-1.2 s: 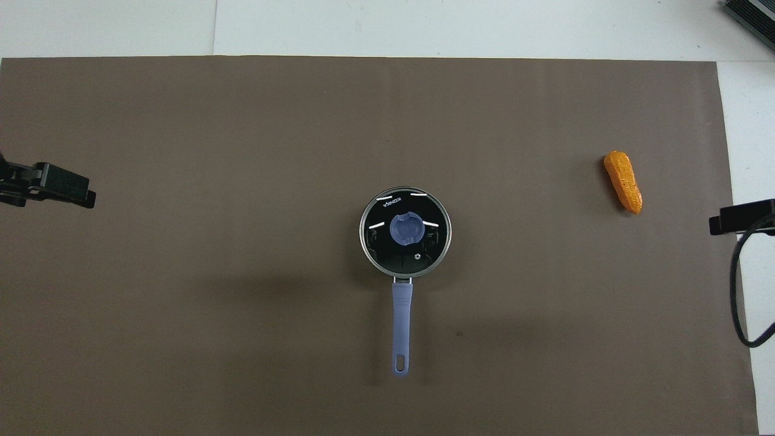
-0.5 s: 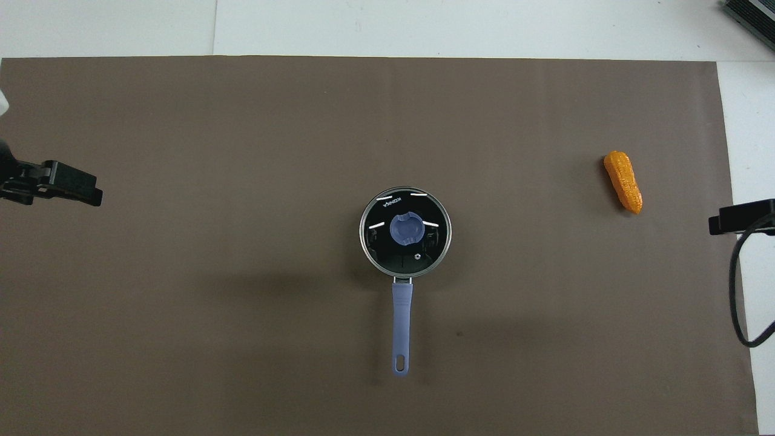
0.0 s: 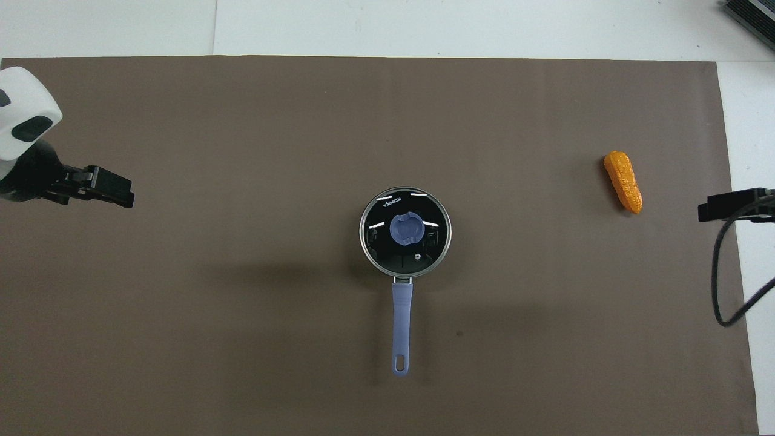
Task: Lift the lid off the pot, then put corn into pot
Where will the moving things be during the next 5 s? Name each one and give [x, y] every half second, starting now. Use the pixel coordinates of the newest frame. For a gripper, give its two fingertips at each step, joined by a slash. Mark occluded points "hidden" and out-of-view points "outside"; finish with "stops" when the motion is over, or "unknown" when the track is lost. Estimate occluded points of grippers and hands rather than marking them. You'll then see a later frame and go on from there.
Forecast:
glass lid with blue knob: [406, 231] [406, 231] [406, 231] [406, 231] [406, 231] [406, 231] [406, 231] [406, 231] [402, 231] [399, 224] [381, 214]
orange corn cob: [624, 182] [624, 182] [624, 182] [624, 182] [625, 180] [629, 178] [653, 178] [681, 186] [689, 193] [697, 201] [666, 206]
robot's left gripper: [133, 198]/[72, 195] [205, 197]/[150, 194] [282, 198]/[231, 199] [343, 203]/[295, 208] [394, 214]/[346, 223] [431, 216]/[385, 227] [428, 211]/[383, 222] [421, 219]/[385, 227] [413, 223]/[391, 228] [399, 204]/[376, 210] [328, 183]/[305, 184]
robot's right gripper: [772, 212]/[703, 211] [685, 164]/[632, 167] [650, 150]/[605, 156] [633, 156]/[594, 165] [621, 157]/[601, 163] [626, 153]/[609, 158] [658, 151]/[638, 157] [679, 160]/[658, 166] [679, 162]/[657, 169] [681, 173]/[659, 179] [586, 181]/[562, 184]

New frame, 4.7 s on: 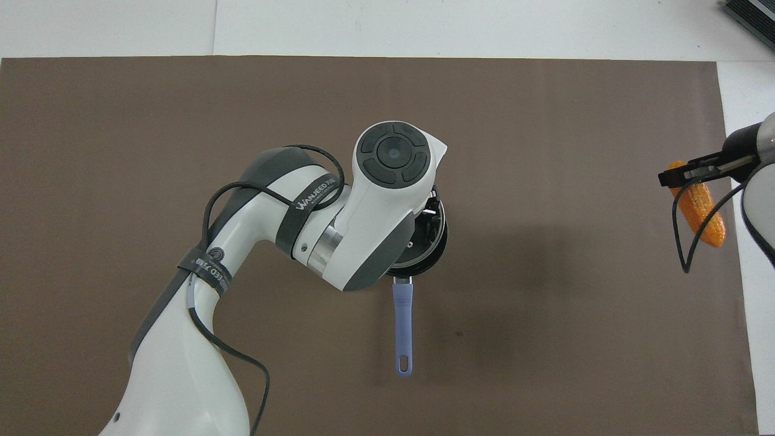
glass lid with blue knob: [397, 222] [372, 209] [214, 175] [170, 198] [157, 241] [148, 271] stops
orange corn cob: [697, 203] [650, 208] [450, 239] [416, 241] [409, 239] [403, 237] [397, 236] stops
robot's left gripper: [380, 195]/[357, 200] [296, 178]/[273, 176] [219, 171]/[198, 165] [171, 197]/[152, 189] [148, 238]/[131, 229] [158, 272]/[132, 257] [152, 250]/[111, 232] [165, 215]/[117, 207] [155, 191]/[101, 191] [114, 190]/[56, 193] [79, 203]/[13, 206]
robot's right gripper: [654, 174]/[630, 179] [542, 186]/[518, 187] [453, 206]/[430, 207] [417, 197]/[395, 199] [410, 207]/[390, 210] [413, 211]/[393, 215] [416, 211]/[392, 215] [437, 199]/[391, 205] [535, 180]/[479, 179] [647, 188]/[583, 185] [731, 216]/[661, 209]

